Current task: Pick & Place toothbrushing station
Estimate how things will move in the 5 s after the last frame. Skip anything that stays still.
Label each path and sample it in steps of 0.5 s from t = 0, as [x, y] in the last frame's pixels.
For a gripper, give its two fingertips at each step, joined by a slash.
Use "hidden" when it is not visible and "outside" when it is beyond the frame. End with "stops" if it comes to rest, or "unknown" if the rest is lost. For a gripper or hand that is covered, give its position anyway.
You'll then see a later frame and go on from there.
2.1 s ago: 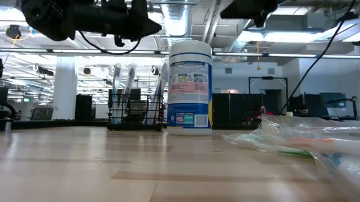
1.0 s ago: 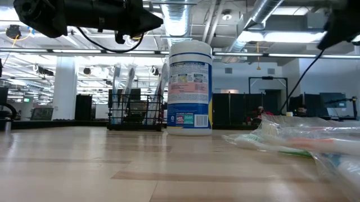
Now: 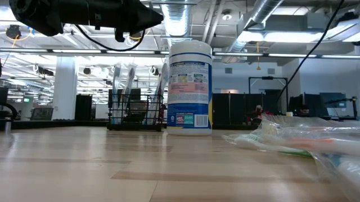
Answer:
small teal mouthwash bottle: hidden hidden hidden hidden hidden hidden hidden [353, 90] [309, 65] [254, 34] [202, 5]
robot's left gripper: [161, 20]/[163, 18] [161, 20]/[163, 18] [161, 21]/[163, 18] [161, 21]/[163, 19] [161, 21]/[163, 19] [161, 21]/[163, 19] [161, 22]/[163, 19] [161, 21]/[163, 19] [167, 6]/[167, 3] outside outside
robot's right gripper: outside outside outside outside outside outside outside outside [318, 37]/[314, 40] outside outside

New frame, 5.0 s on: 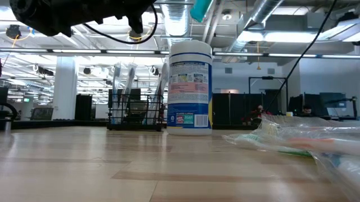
small teal mouthwash bottle: [202, 5] [190, 2] hidden hidden hidden hidden hidden hidden hidden hidden hidden

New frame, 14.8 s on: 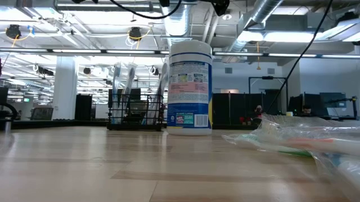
small teal mouthwash bottle: [190, 1] [191, 1] [192, 1] hidden [170, 2] [150, 20] [143, 41] [142, 62] [141, 72] [141, 75] [141, 77]
wrapped grey toothbrush: [158, 94] [158, 94] [158, 94] [158, 94] [158, 94] [158, 94] [158, 94] [158, 94] [156, 96] [153, 100] [149, 103]
robot's left gripper: outside outside outside outside outside [157, 4]/outside [143, 38]/[146, 36] [142, 56]/[146, 54] [143, 64]/[147, 63] [144, 69]/[149, 69] [142, 68]/[147, 67]
robot's right gripper: outside outside outside [190, 1]/[189, 10] [195, 6]/[193, 19] [195, 8]/[194, 20] [196, 10]/[195, 21] [197, 12]/[196, 22] [199, 14]/[198, 23] stops

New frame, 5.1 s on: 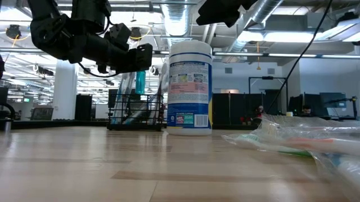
small teal mouthwash bottle: [141, 78] [139, 83] [138, 88] [137, 94] [136, 97] [136, 99] [135, 99] [135, 99] [135, 100] [134, 105] [134, 111]
robot's left gripper: [143, 68]/[147, 68] [141, 71]/[146, 71] [139, 73]/[144, 73] [139, 82]/[144, 82] [139, 86]/[144, 86] [137, 88]/[142, 89] [136, 92]/[141, 92] stops

